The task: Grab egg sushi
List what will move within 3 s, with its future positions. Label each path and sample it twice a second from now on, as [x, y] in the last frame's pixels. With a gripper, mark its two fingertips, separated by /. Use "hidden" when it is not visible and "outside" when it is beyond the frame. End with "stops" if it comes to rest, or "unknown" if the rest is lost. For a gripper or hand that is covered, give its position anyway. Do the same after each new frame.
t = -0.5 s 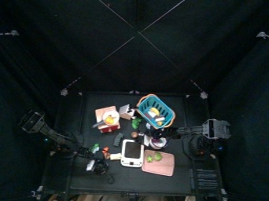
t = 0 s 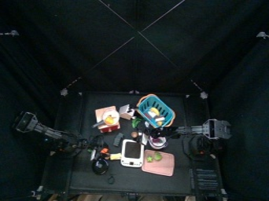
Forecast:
left gripper: [107, 146]/[106, 148] [105, 143]/[105, 145] [104, 141]/[104, 142] [101, 141]/[101, 142] stops
right gripper: [135, 138]/[138, 128] [129, 146]/[131, 135] [122, 153]/[124, 142] [118, 158]/[116, 149] [117, 158]/[116, 150] [116, 159]/[116, 152] [116, 159]/[115, 154]

